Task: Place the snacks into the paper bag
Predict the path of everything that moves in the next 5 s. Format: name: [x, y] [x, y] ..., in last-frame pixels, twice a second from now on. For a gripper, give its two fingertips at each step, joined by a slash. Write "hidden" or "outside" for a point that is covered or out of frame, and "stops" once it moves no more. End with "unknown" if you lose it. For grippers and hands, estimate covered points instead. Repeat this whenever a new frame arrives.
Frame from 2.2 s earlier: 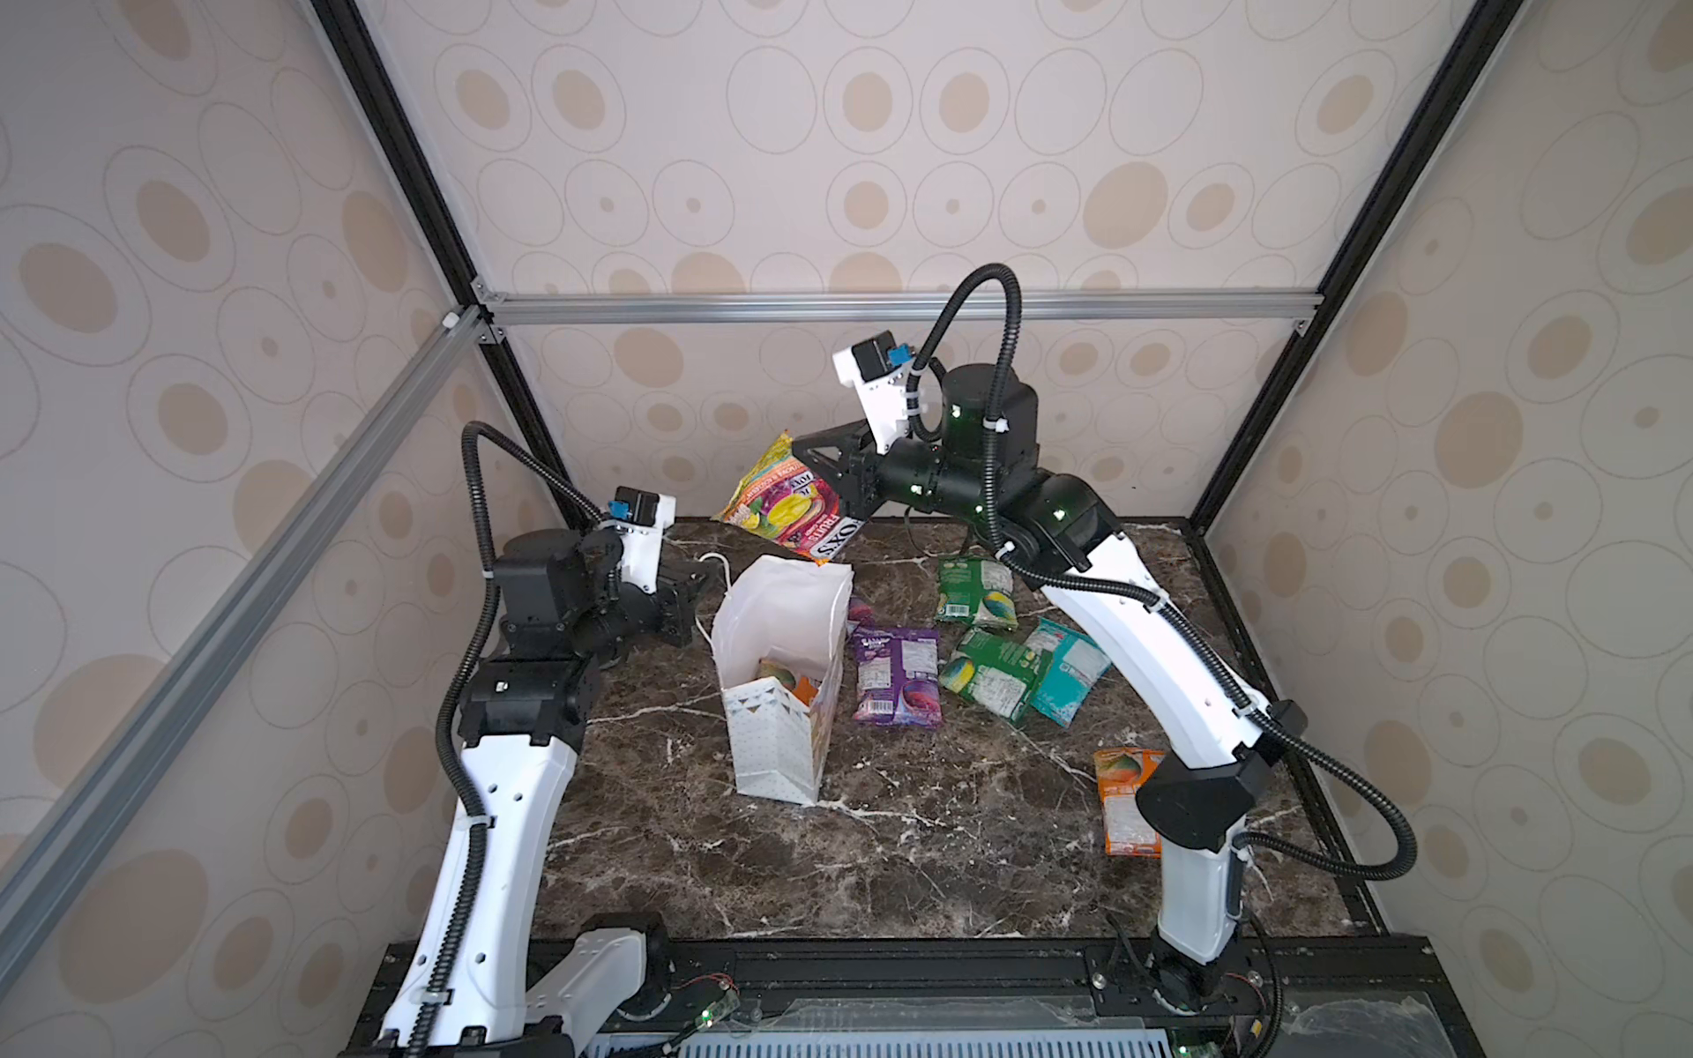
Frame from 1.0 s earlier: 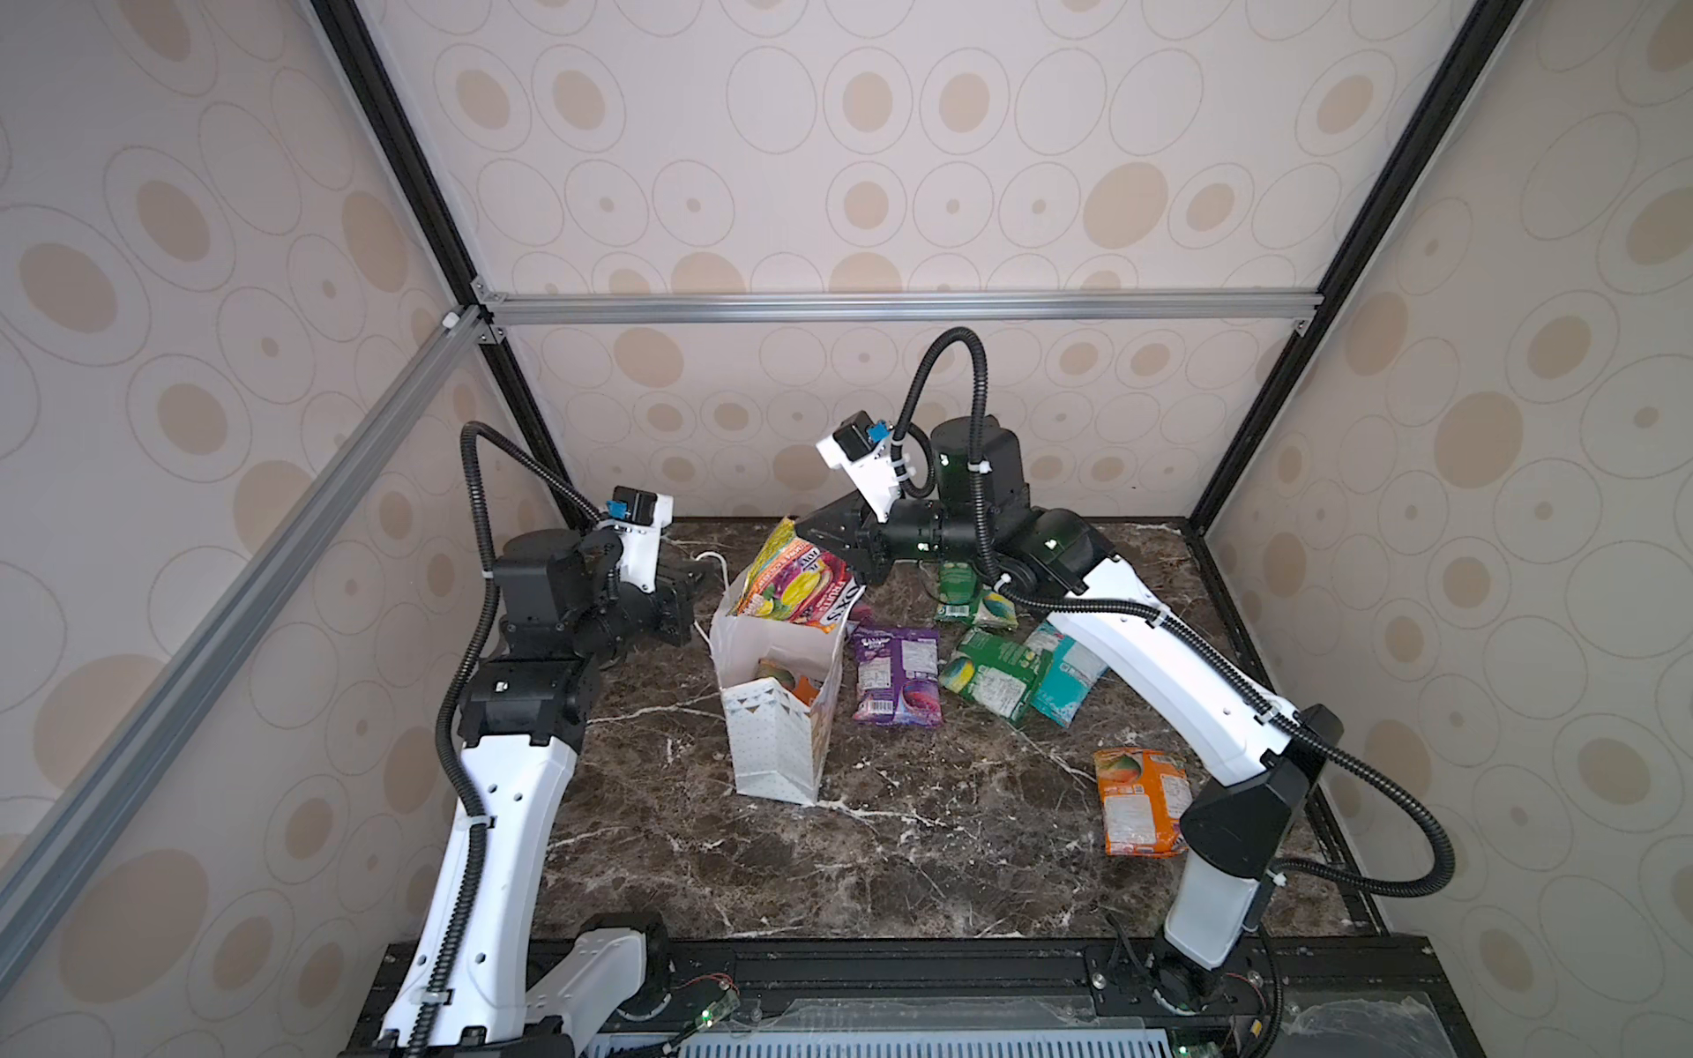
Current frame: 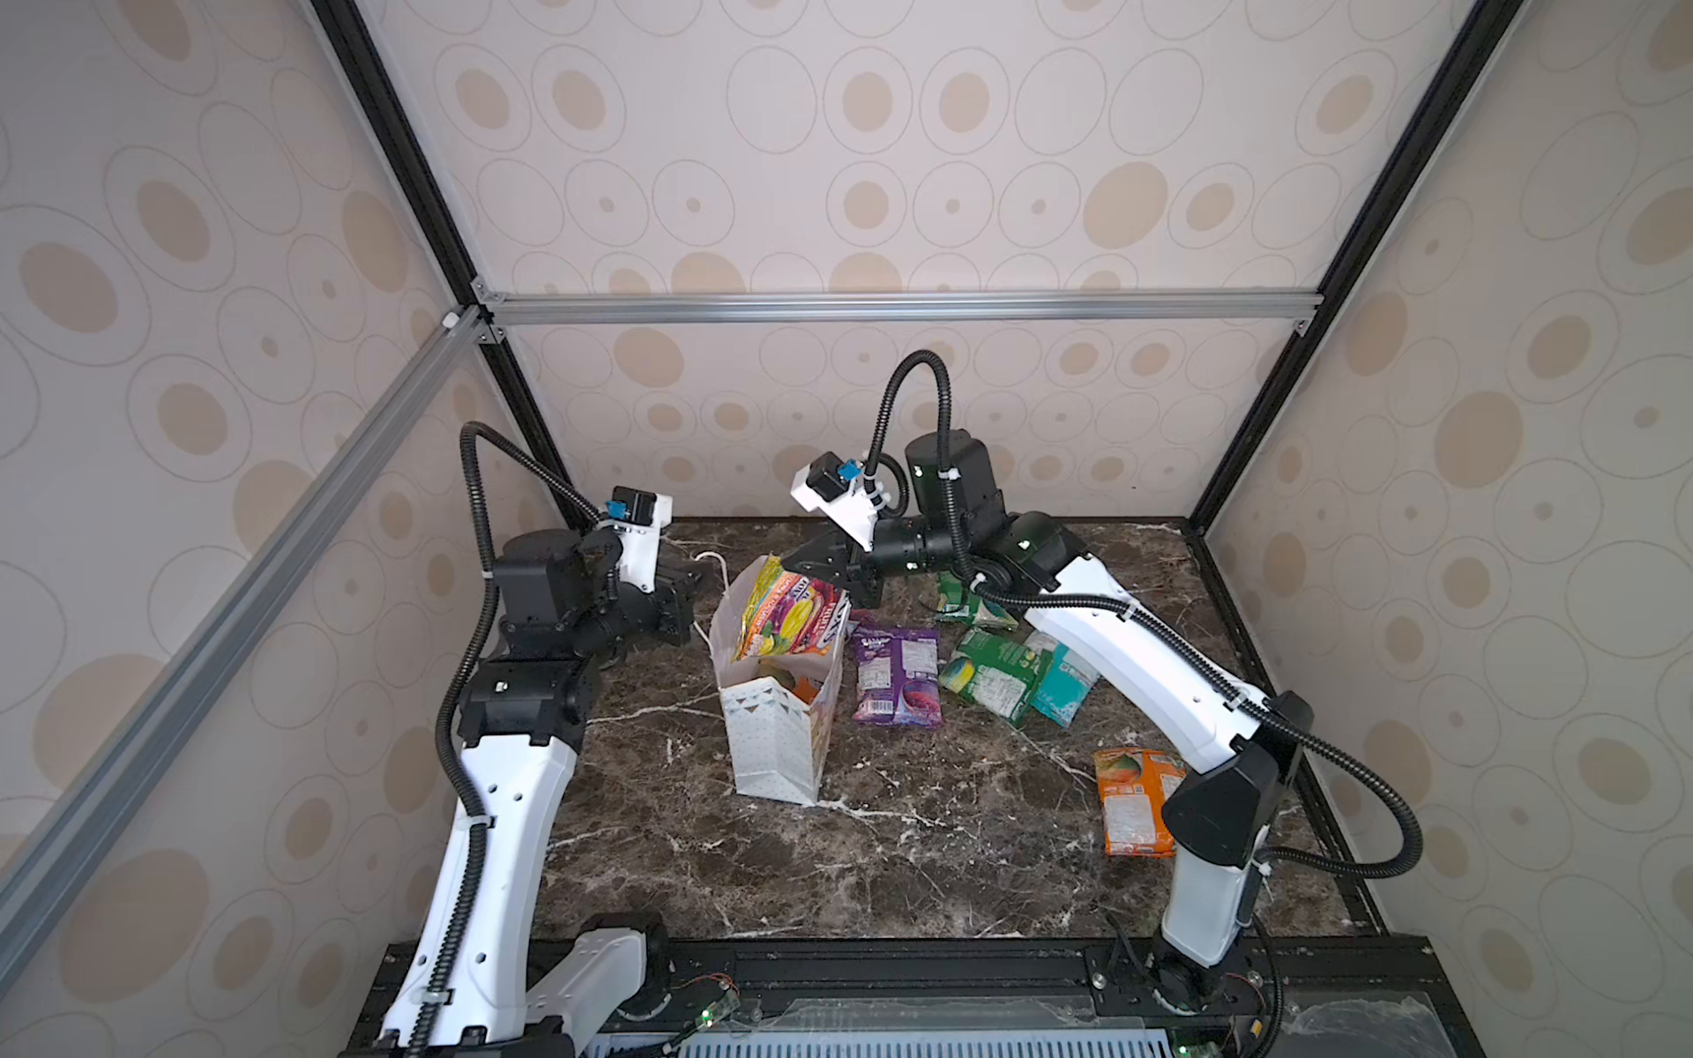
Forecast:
yellow and pink snack packet: [794, 614] [790, 628] [789, 649] [791, 668] stops
robot's right gripper: [783, 563]/[783, 563] [782, 570]/[782, 570] [783, 574]/[789, 556] [795, 563]/[807, 543] [930, 564]/[957, 546] [1049, 651]/[1080, 642] [1071, 739]/[1100, 730] [1082, 823]/[1121, 821] [1083, 812]/[1135, 820] [1099, 792]/[1153, 808] [1094, 784]/[1146, 800]

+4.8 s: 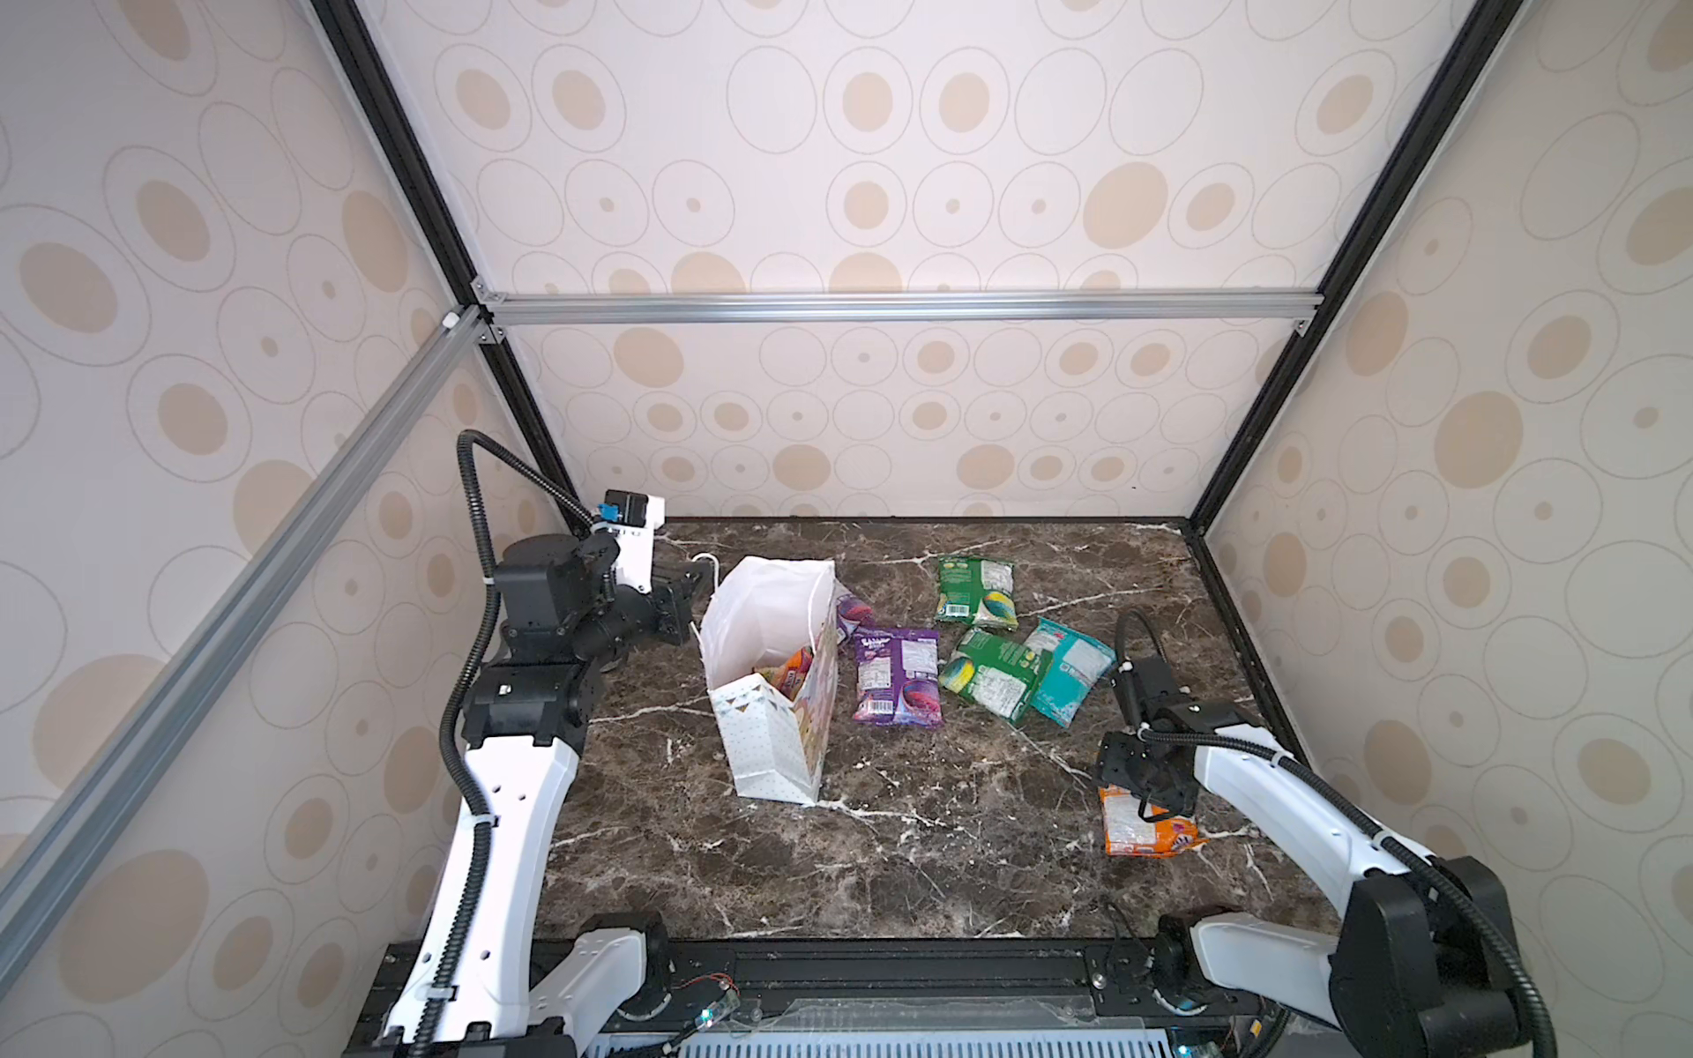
orange snack packet: [1145, 801] [1114, 799] [1053, 809] hidden [1042, 804] [1042, 797] [1042, 791] [1043, 786] stops
robot's right gripper: [1108, 776]/[1161, 795] [1061, 785]/[1111, 797] [1002, 785]/[1052, 785] [1013, 885]/[1060, 856] [1018, 877]/[1055, 850] [1028, 870]/[1047, 855] [1035, 852]/[1035, 852] [1025, 864]/[1062, 838] [1052, 878]/[1084, 847] [1054, 864]/[1078, 841] [1063, 848]/[1063, 848]

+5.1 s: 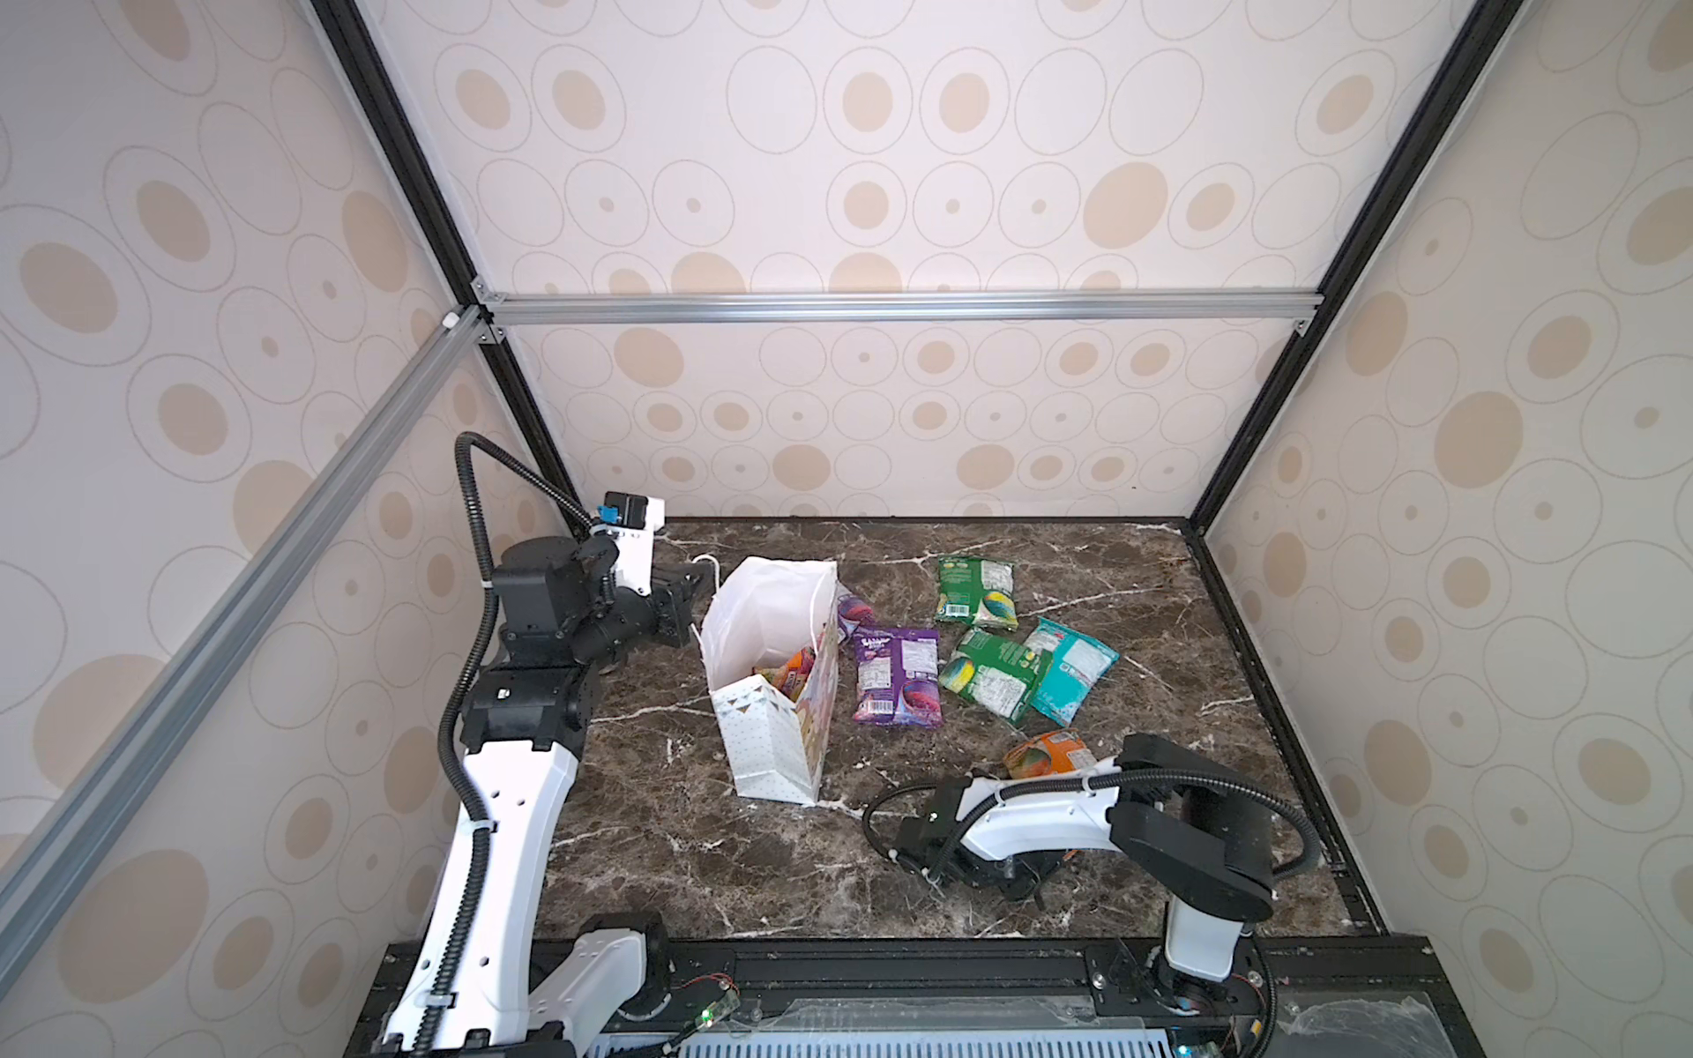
orange snack packet: [1048, 778] [995, 770] [977, 760] [964, 753] [954, 723] [941, 675] [926, 628] [913, 584] [891, 551] [857, 533] [823, 516]
robot's right gripper: [1060, 848]/[1060, 848] [1008, 822]/[1008, 822] [1008, 785]/[1008, 785] [993, 745]/[993, 745] [983, 703]/[983, 703] [976, 647]/[976, 647] [967, 588]/[967, 588] [958, 539]/[958, 539] [921, 486]/[921, 486] [874, 455]/[874, 455] [835, 464]/[835, 464]

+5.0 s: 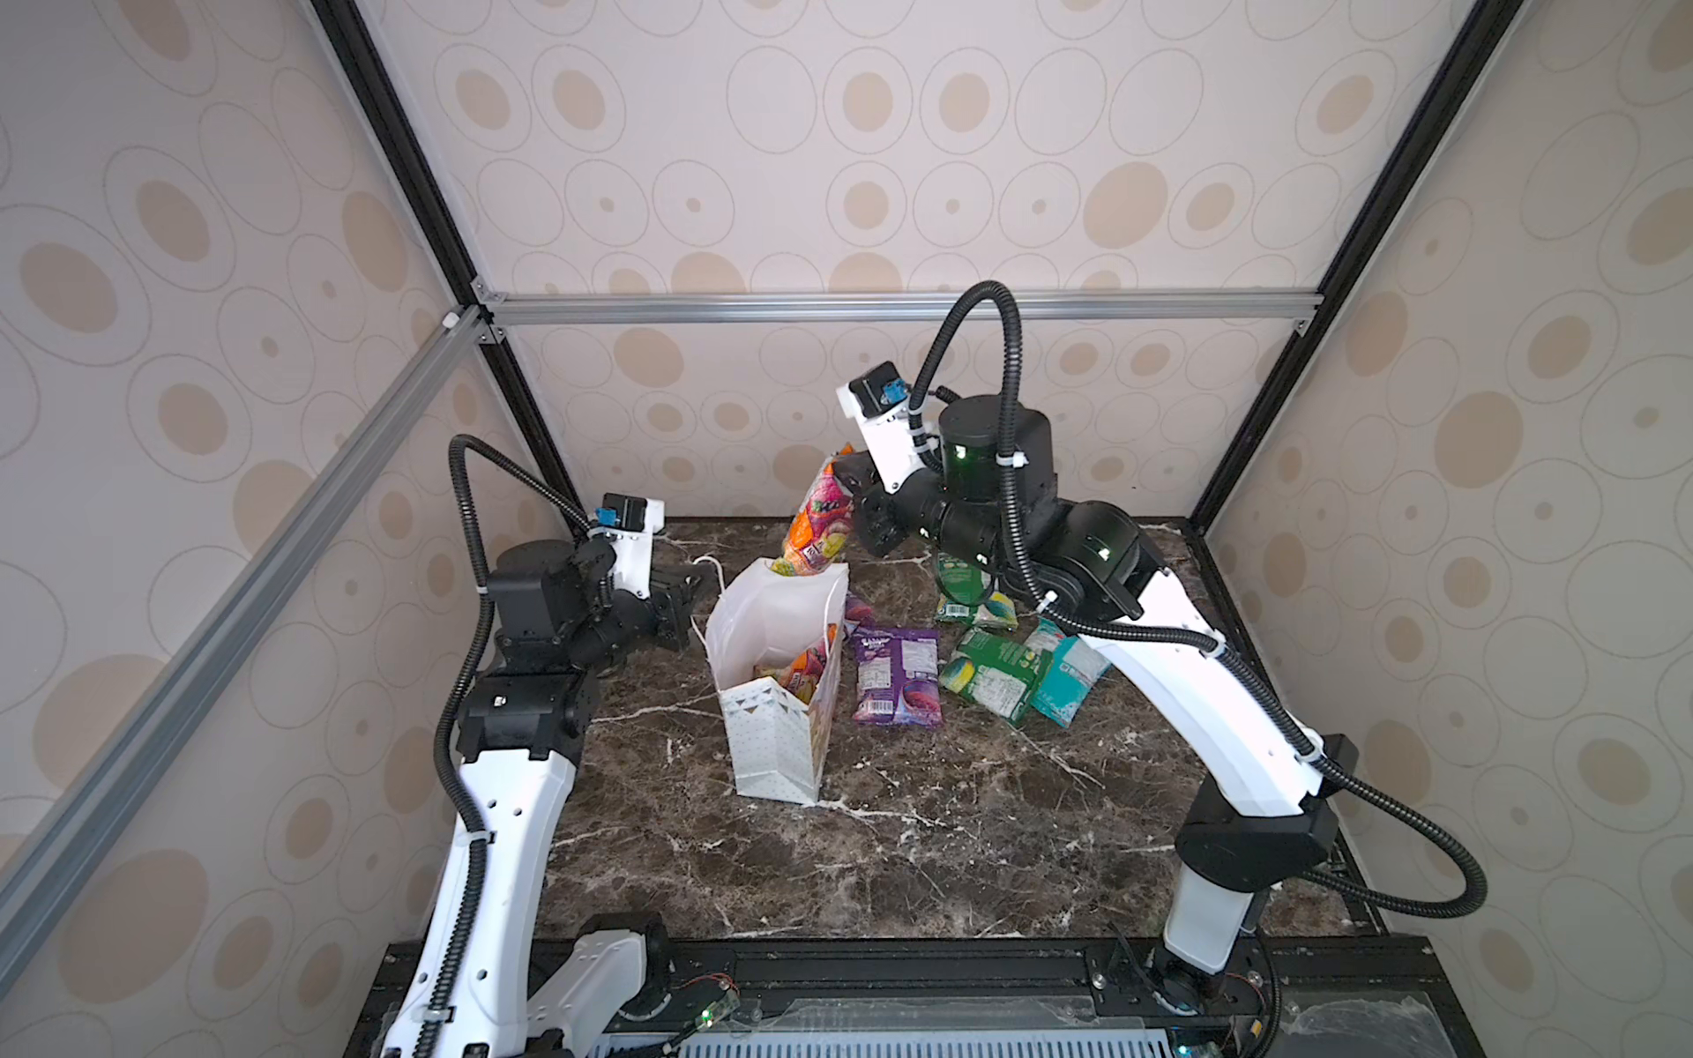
orange snack packet: [823, 516] [804, 571] [801, 602] [798, 633] [797, 653] stops
robot's right gripper: [835, 464]/[835, 464] [813, 521]/[813, 521] [816, 535]/[816, 535] [794, 570]/[794, 570] [809, 587]/[809, 587] [815, 582]/[815, 582] [818, 582]/[821, 565] [839, 564]/[854, 537] [981, 637]/[1014, 612] [1010, 705]/[1046, 695] [993, 726]/[1031, 720]

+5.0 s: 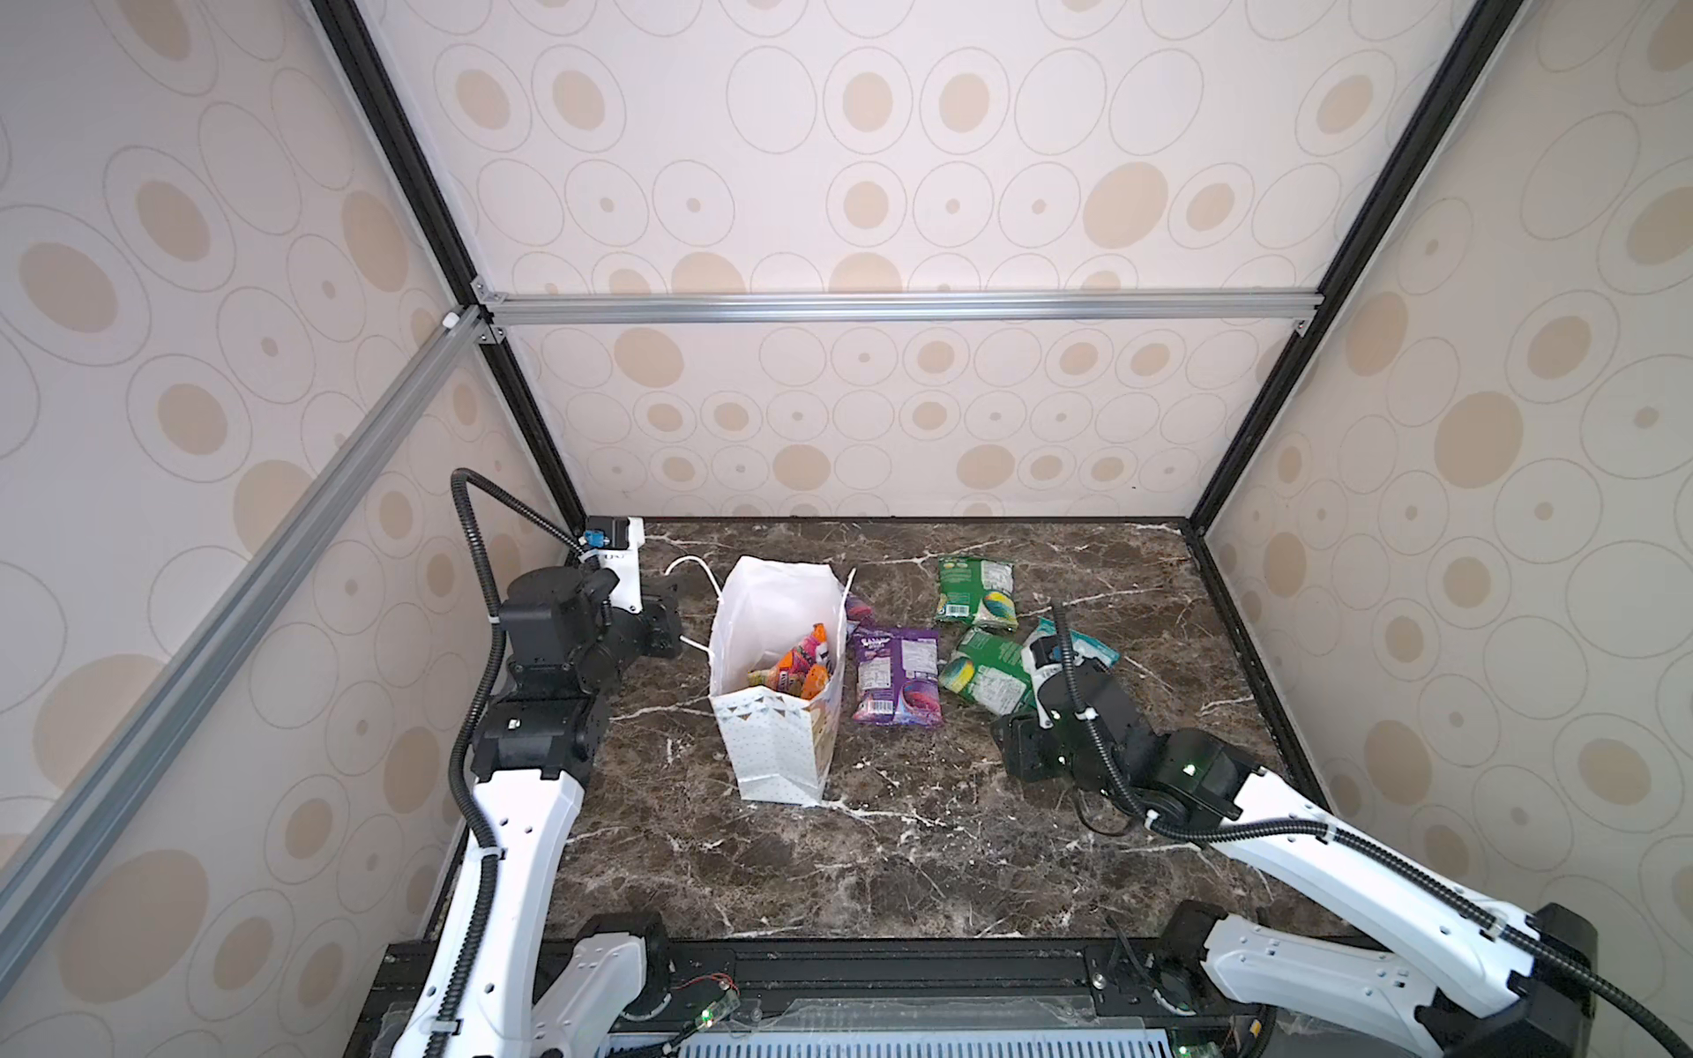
robot's right gripper: [993, 726]/[1031, 720] [957, 741]/[993, 737] [984, 717]/[1020, 717] [1016, 718]/[1051, 724] [1009, 718]/[1037, 724] [1006, 715]/[1027, 720] [1018, 711]/[1021, 712] [1026, 701]/[1026, 701] [1030, 689]/[1030, 689] [1036, 656]/[1036, 656] [1033, 644]/[1033, 644]

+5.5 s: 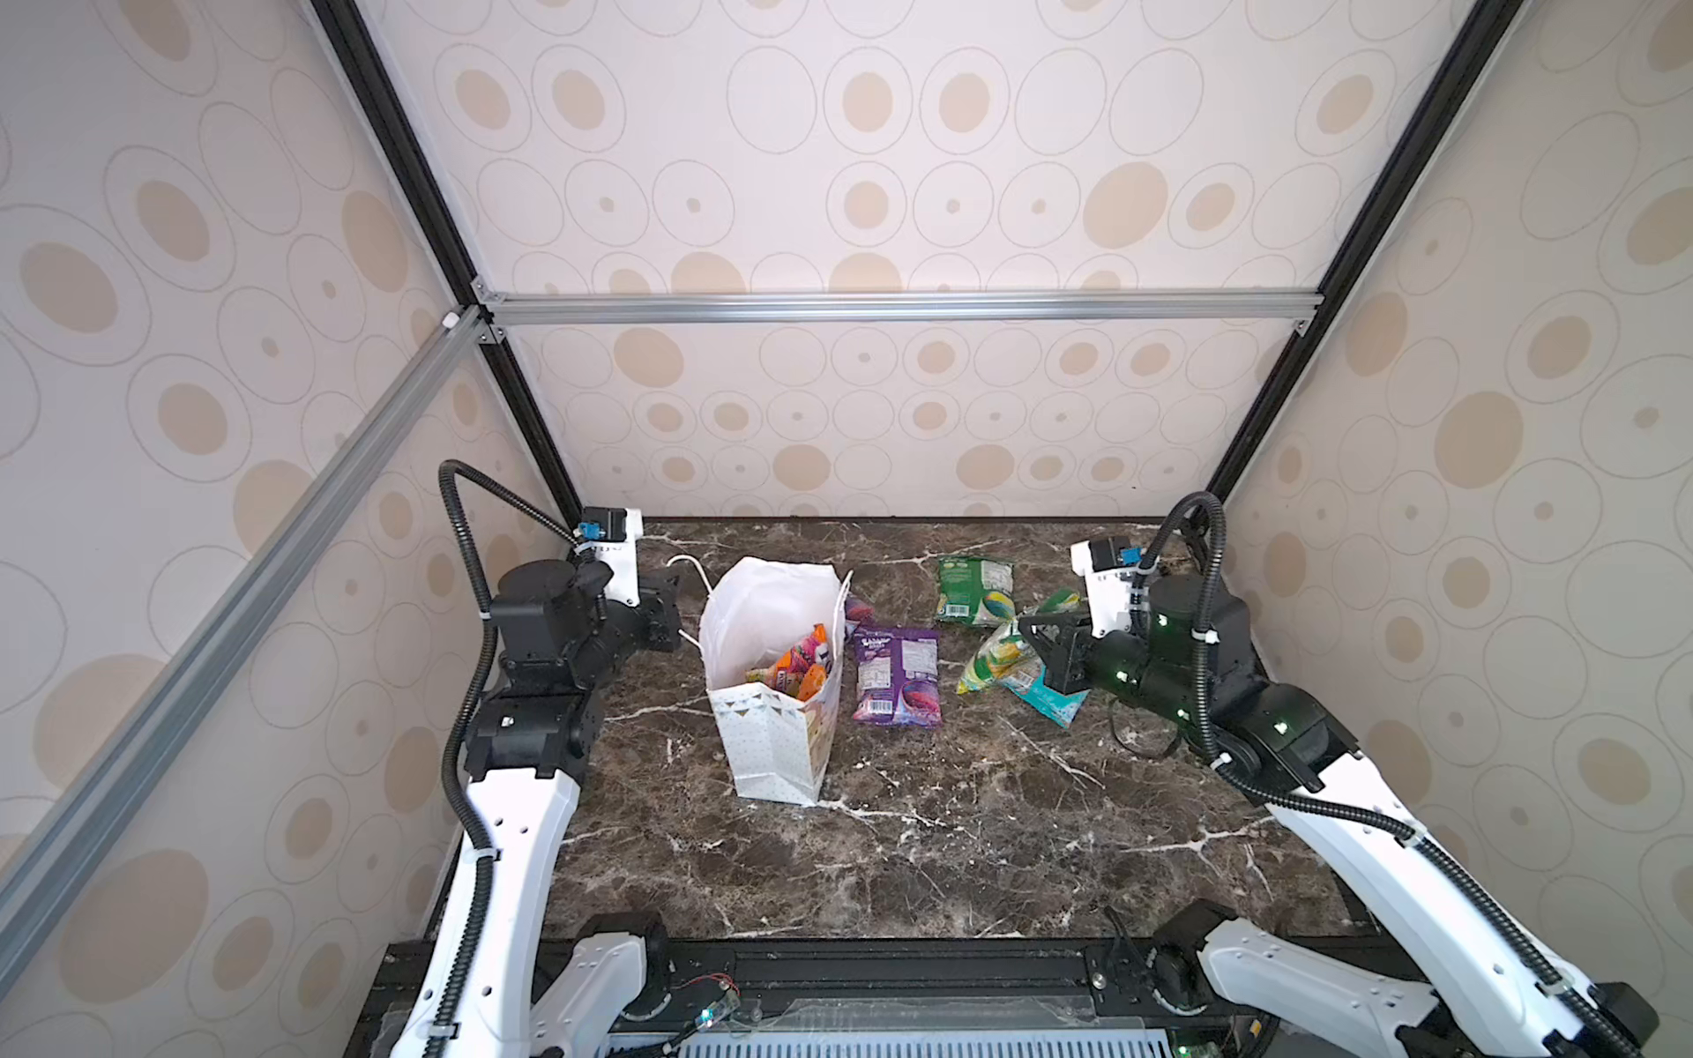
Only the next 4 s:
green and yellow snack packet: [1016, 643] [995, 615] [974, 583] [951, 538] [913, 504] [866, 501] [813, 539] [772, 592] [765, 608]
robot's right gripper: [1020, 622]/[1020, 622] [996, 583]/[996, 583] [975, 551]/[975, 551] [951, 501]/[951, 501] [909, 465]/[909, 465] [869, 457]/[869, 457] [801, 499]/[801, 499] [757, 567]/[757, 567] [756, 581]/[756, 581]

